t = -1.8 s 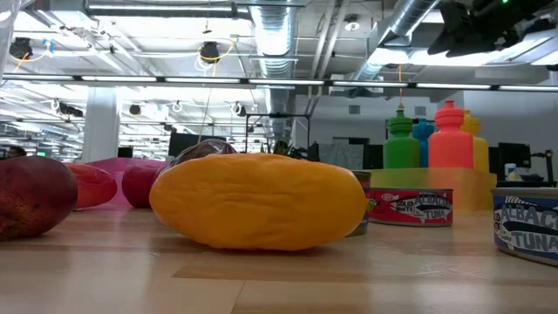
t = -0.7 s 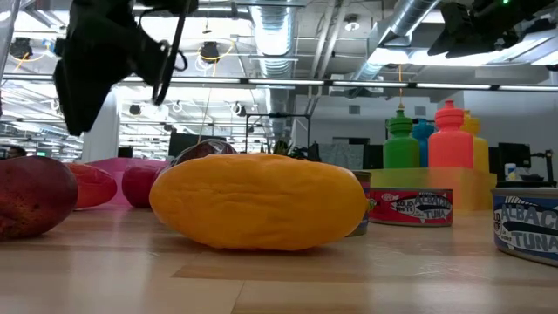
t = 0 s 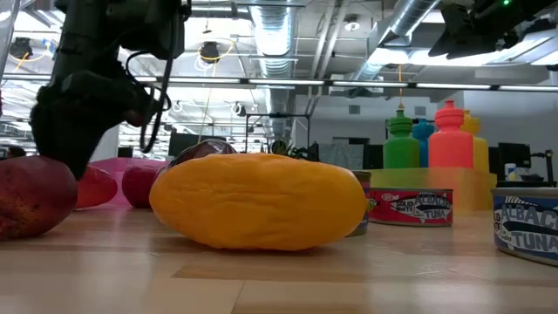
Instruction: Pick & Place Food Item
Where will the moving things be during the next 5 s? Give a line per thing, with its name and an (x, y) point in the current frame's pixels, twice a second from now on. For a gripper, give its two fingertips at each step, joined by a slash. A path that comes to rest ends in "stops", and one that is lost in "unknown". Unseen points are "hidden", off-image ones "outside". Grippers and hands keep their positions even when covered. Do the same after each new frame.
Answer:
red-orange mango: (65, 186) (70, 187) (82, 184) (100, 172) (118, 145) (166, 82) hidden hidden hidden hidden hidden
robot's left gripper: (56, 185)/(76, 183) (48, 201)/(68, 202) (62, 201)/(84, 197) (88, 190)/(112, 183) (113, 165)/(139, 151) (173, 99)/(197, 71) (220, 41)/(235, 5) (239, 7)/outside outside outside outside
robot's right gripper: (430, 57)/(446, 60) (430, 57)/(446, 60) (430, 57)/(446, 60) (430, 57)/(446, 60) (430, 57)/(446, 60) (430, 57)/(446, 60) (429, 56)/(446, 60) (410, 19)/(411, 24) outside outside (436, 34)/(436, 34)

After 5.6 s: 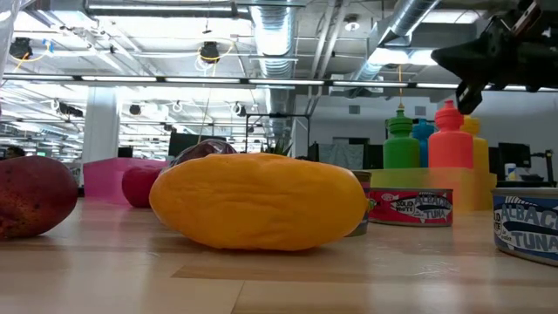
dark purple bell pepper: (202, 178) (202, 178) (202, 178) (202, 178) (202, 178) (202, 178) (202, 178) (202, 178) (153, 180) stops
robot's left gripper: outside outside outside outside outside outside (192, 37)/outside (237, 141)/(223, 108) (219, 177)/(205, 156) (168, 140)/(158, 106) (163, 169)/(155, 147)

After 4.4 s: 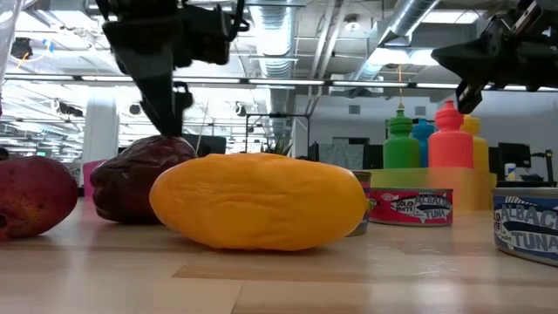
dark purple bell pepper: (146, 180) (150, 179) (158, 179) (212, 55) hidden hidden hidden hidden hidden hidden hidden
robot's left gripper: (177, 146)/(166, 114) (163, 158)/(155, 133) (170, 199)/(165, 187) (205, 104)/(225, 54) outside outside outside outside outside outside outside

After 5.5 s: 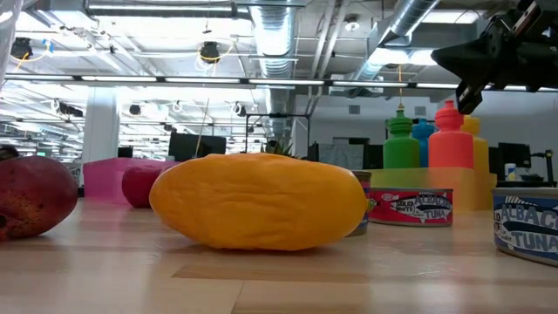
green apple: hidden hidden hidden hidden hidden hidden hidden hidden (264, 151) (293, 112) (322, 72)
robot's left gripper: outside outside outside (246, 6)/outside (255, 120)/(269, 93) (257, 140)/(263, 132) (242, 169)/(244, 170) (245, 180)/(244, 181) (272, 150)/(285, 139) (311, 90)/(336, 67) (321, 66)/(348, 39)

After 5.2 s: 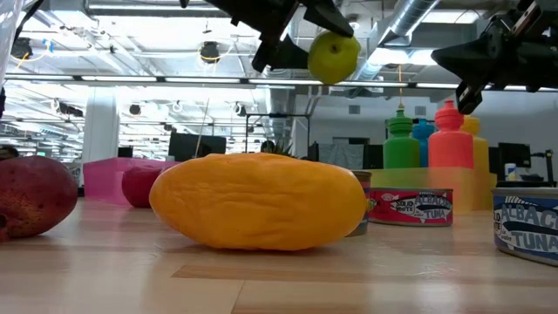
robot's left gripper: (324, 61)/(351, 30) (322, 35)/outside outside outside outside outside outside outside outside outside (293, 119)/(308, 72)

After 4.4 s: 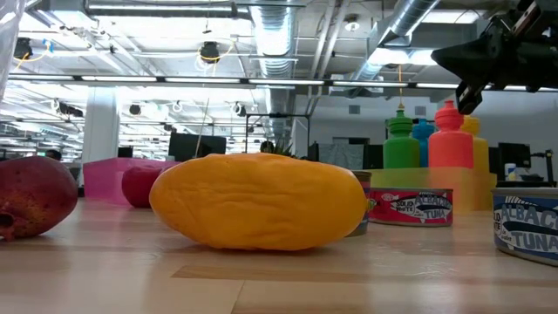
blue tuna can: (332, 204) (332, 204) (332, 204) (332, 204) (342, 205) (332, 204) (301, 188) hidden hidden hidden hidden
robot's left gripper: outside (289, 100)/(304, 43) (297, 166)/(319, 144) (295, 170)/(316, 153) (296, 196)/(317, 183) (300, 191)/(300, 191) (294, 159)/(294, 159) (289, 130)/(289, 130) (288, 127)/(288, 127) (317, 82)/(324, 70) (318, 106)/(332, 92)

